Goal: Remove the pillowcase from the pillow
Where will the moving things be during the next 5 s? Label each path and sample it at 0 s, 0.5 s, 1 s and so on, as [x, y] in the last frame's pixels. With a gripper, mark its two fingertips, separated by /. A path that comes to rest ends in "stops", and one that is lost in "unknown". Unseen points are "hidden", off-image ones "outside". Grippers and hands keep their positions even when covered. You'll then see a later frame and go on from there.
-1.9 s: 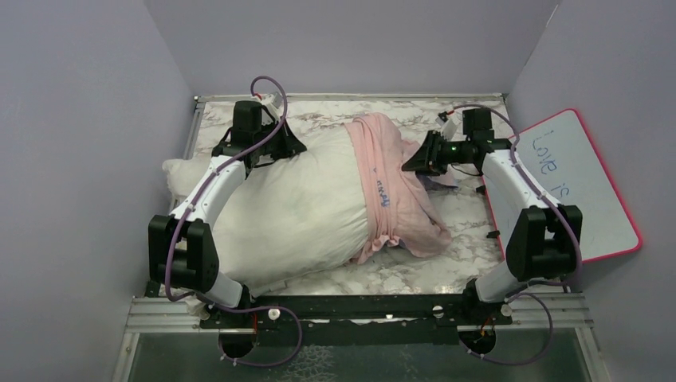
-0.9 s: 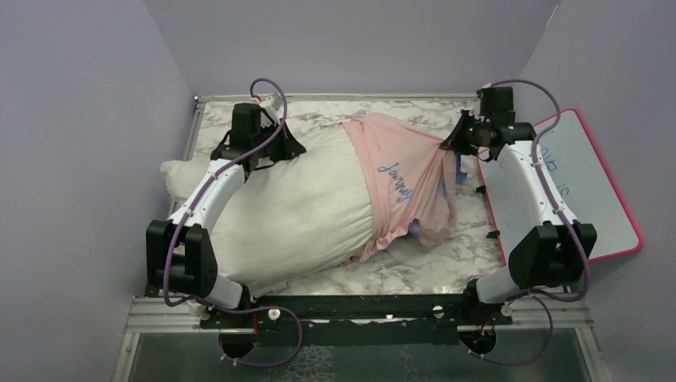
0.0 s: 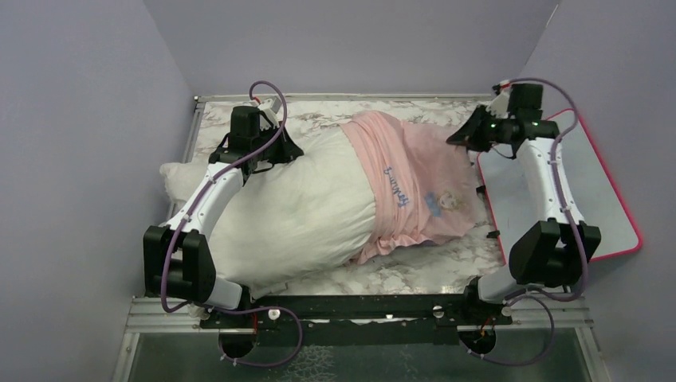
white pillow: [290, 207] [290, 207] [290, 207] [295, 205] [298, 204] [298, 204] [298, 202] [295, 193] stops
robot's left gripper: [301, 151]/[301, 151] [301, 152]/[301, 152] [301, 152]/[301, 152] [299, 152]/[303, 151] [350, 151]/[370, 166] [355, 208]/[375, 234] [348, 209]/[368, 230] [357, 207]/[357, 207] [338, 186]/[338, 186] [344, 190]/[344, 190] [345, 191]/[345, 191]
robot's right gripper: [446, 141]/[449, 142] [400, 171]/[410, 180] [417, 167]/[417, 167] [441, 147]/[441, 147] [440, 135]/[465, 148] [426, 199]/[440, 219] [417, 215]/[426, 236] [430, 193]/[430, 193] [445, 143]/[454, 150] [418, 192]/[431, 208] [427, 180]/[428, 182]

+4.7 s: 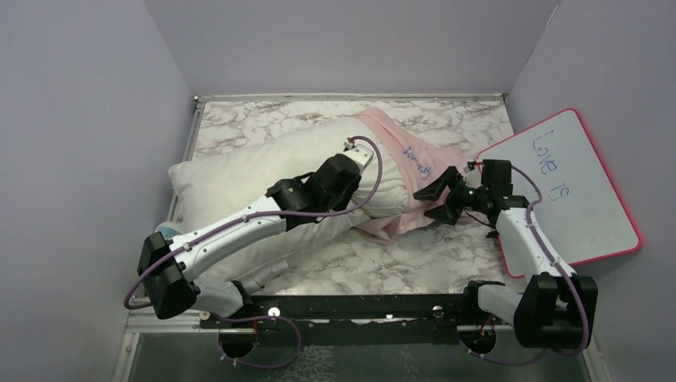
pink pillowcase: [417, 175] [419, 176] [420, 176] [419, 174] [442, 151] [451, 127] [442, 137] [438, 166] [439, 168] [434, 172] [432, 154]
robot's left gripper: [345, 192]/[345, 192] [343, 190]/[343, 190] [343, 189]/[343, 189] [343, 189]/[343, 189] [336, 189]/[336, 189] [338, 202]/[338, 202] [343, 205]/[343, 205] [342, 197]/[342, 197] [331, 181]/[331, 181] [323, 174]/[323, 174] [325, 174]/[325, 174]
robot's right gripper: [414, 196]/[424, 212] [455, 152]/[455, 152] [429, 183]/[444, 205] [422, 186]/[424, 191] [464, 116]/[464, 116] [469, 36]/[469, 36] [458, 117]/[458, 117] [452, 147]/[473, 157] [413, 164]/[437, 169] [404, 182]/[427, 185] [425, 144]/[425, 144]

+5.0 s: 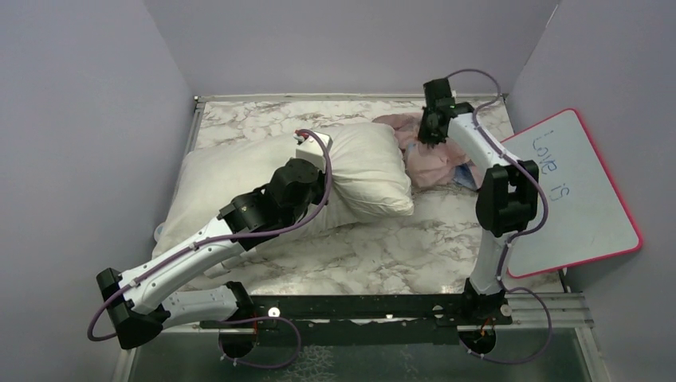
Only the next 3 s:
white pillow: [283, 194] [297, 195] [310, 196] [315, 196] [318, 198] stops
pink pillowcase: [432, 154] [440, 145] [448, 136] [449, 141] stops
robot's left gripper: [325, 174]/[325, 174] [358, 191]/[358, 191] [387, 202]/[387, 202] [366, 187]/[382, 200] [332, 144]/[362, 156] [282, 157]/[312, 154] [235, 136]/[270, 124]
robot's right gripper: [426, 141]/[426, 141] [472, 83]/[472, 83] [437, 127]/[438, 127] [436, 118]/[455, 126] [388, 126]/[407, 128] [370, 157]/[392, 157] [402, 116]/[432, 114]

